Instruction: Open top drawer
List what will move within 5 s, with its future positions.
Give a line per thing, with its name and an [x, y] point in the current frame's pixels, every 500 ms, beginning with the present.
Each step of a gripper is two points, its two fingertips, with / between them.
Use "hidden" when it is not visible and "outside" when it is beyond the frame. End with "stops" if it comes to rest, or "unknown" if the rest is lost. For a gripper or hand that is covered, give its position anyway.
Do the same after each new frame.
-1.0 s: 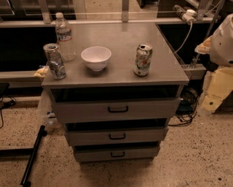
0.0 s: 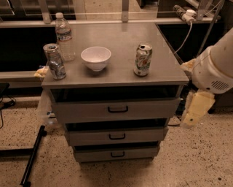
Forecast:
robot gripper with yellow fingers: [181, 66]/[185, 127] [170, 78]/[174, 134] [163, 87]/[165, 139] [158, 96]/[159, 143] [159, 96]/[160, 144] [157, 93]/[158, 139] [156, 92]/[157, 136] [151, 91]/[152, 132] [144, 92]/[147, 130] [144, 92]/[148, 130] [146, 94]/[150, 132]

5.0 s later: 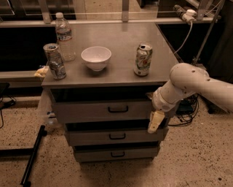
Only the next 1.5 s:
gray top drawer: [116, 107] [116, 108] [116, 111] [116, 114]
robot gripper with yellow fingers: [146, 94]/[150, 132] [149, 95]/[154, 134] [151, 99]/[157, 138] [153, 102]/[160, 141]

